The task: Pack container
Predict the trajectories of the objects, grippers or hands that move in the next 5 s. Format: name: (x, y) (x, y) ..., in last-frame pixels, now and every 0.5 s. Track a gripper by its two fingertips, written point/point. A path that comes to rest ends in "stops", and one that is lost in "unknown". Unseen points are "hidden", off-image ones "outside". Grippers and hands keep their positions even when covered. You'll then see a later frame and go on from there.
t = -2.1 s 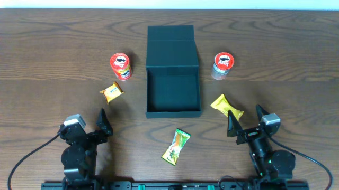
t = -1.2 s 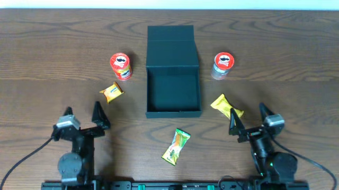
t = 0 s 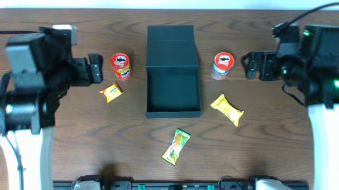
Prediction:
blue-grey Pringles can with red lid: (222, 66) (222, 66) (222, 66) (222, 66) (221, 66) (221, 65) (221, 65) (220, 67) (212, 68) (213, 62) (189, 67)
left gripper: (100, 71)/(66, 73) (112, 64)/(86, 73) (126, 58)/(101, 63) (123, 45)/(100, 47) stops
right gripper: (245, 65)/(275, 70) (233, 65)/(260, 77) (236, 55)/(261, 69) (216, 45)/(239, 58) (213, 50)/(237, 63) (210, 54)/(235, 67) (209, 58)/(234, 70) (212, 60)/(229, 68) (208, 59)/(222, 70) (213, 52)/(225, 66) (191, 55)/(203, 70)

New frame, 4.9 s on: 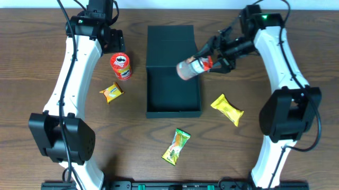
blue-grey Pringles can with red lid: (194, 68) (175, 71) (165, 80) (159, 81) (159, 81) (159, 81) (164, 80) (178, 79) (196, 86) (206, 96) (209, 98)
dark green box with hinged lid: (173, 72) (173, 72) (173, 73) (173, 73) (173, 73) (173, 73) (174, 73) (185, 74) (200, 73) (203, 72) (203, 72)
long yellow snack bar: (227, 109) (227, 109) (227, 109) (227, 109) (227, 109) (227, 109) (227, 109) (231, 111) (239, 113) stops
left gripper: (123, 46)/(100, 49) (123, 49)/(100, 52) (123, 50)/(101, 53) (123, 50)/(101, 53) (123, 50)/(101, 53) (123, 50)/(101, 53) (123, 50)/(101, 53) (123, 50)/(101, 53) (123, 50)/(101, 53) (125, 52)/(102, 55) (130, 56)/(105, 60)
right gripper: (196, 55)/(208, 71) (178, 60)/(189, 74) (173, 69)/(183, 83) (170, 69)/(178, 80) (162, 71)/(165, 72) (164, 74)/(167, 76) (170, 76)/(173, 78) (186, 75)/(188, 78) (207, 69)/(210, 72) (221, 63)/(227, 66) (225, 66)/(238, 72)

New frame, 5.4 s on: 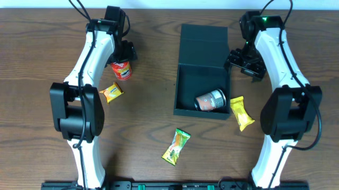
red Pringles can: (121, 66) (121, 67) (121, 67) (121, 67) (121, 67) (121, 67) (120, 68) (120, 69) (119, 66) (123, 64) (138, 59)
blue-grey Pringles can with red lid: (210, 100) (210, 100) (210, 100) (210, 100) (210, 100) (206, 99) (201, 96) (196, 93) (195, 91) stops
dark green box with hinged lid: (203, 72) (203, 72) (203, 72) (203, 72) (203, 72) (200, 71) (194, 68) (190, 66) stops
left gripper: (135, 59)/(107, 64) (134, 58)/(107, 64) (134, 58)/(106, 64) (134, 58)/(106, 64) (135, 58)/(107, 64) (131, 59)/(109, 64) (130, 60)/(109, 65) (130, 61)/(108, 66) (128, 59)/(107, 64) (130, 56)/(110, 62) (141, 50)/(123, 58)
right gripper: (229, 69)/(248, 77) (236, 72)/(254, 79) (243, 74)/(257, 80) (243, 78)/(248, 81) (237, 79)/(242, 81) (228, 76)/(232, 78) (221, 71)/(226, 74) (217, 69)/(221, 71) stops

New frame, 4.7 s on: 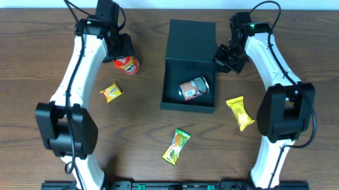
red Pringles can: (126, 62) (147, 58) (164, 62) (182, 67) (186, 74) (194, 73) stops
blue-grey Pringles can with red lid: (193, 89) (194, 89) (194, 89) (194, 89) (198, 95) (196, 94) stops
left gripper: (132, 54)/(112, 61) (147, 47)/(130, 57) (163, 52)/(148, 60) (180, 56)/(165, 64) (184, 63)/(170, 71) (189, 60)/(168, 71) (187, 58)/(174, 66) (185, 57)/(179, 60) (192, 60)/(187, 62) (193, 61)/(189, 63) (193, 63)/(189, 65)
right gripper: (217, 69)/(221, 71) (217, 69)/(221, 71) (224, 70)/(228, 72) (230, 71)/(234, 73) (230, 71)/(234, 73) (230, 71)/(234, 73) (230, 70)/(234, 72) stops

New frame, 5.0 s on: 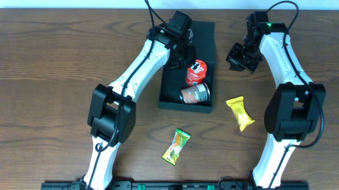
left gripper: (193, 63)/(189, 65) (190, 64)/(186, 66) (181, 64)/(177, 66) (180, 63)/(176, 65) (189, 64)/(184, 66) (197, 64)/(193, 66) (198, 65)/(193, 67) (197, 65)/(193, 67) (196, 64)/(192, 66) (195, 64)/(190, 66) (192, 65)/(188, 67)

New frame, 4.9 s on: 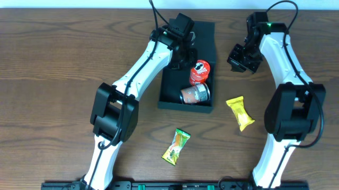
red Pringles can: (199, 73) (191, 71) (185, 77) (195, 76) (200, 77) stops
blue-grey Pringles can with red lid: (195, 94) (195, 94) (195, 94) (195, 95) (197, 95) (197, 95) (197, 95) (197, 95) (198, 95) (200, 94) (202, 93)
left gripper: (194, 65)/(190, 67) (185, 66)/(181, 68) (179, 76)/(174, 78) (185, 73)/(181, 75) (190, 72)/(186, 74) (186, 66)/(182, 68) (179, 71)/(175, 73) (187, 83)/(183, 85) (190, 90)/(186, 91) (192, 89)/(188, 90) (193, 89)/(189, 90)
right gripper: (231, 69)/(236, 71) (231, 69)/(236, 71) (232, 70)/(236, 72) (232, 70)/(236, 72) (236, 75)/(240, 78) (243, 72)/(261, 77) (236, 103)/(261, 111) stops

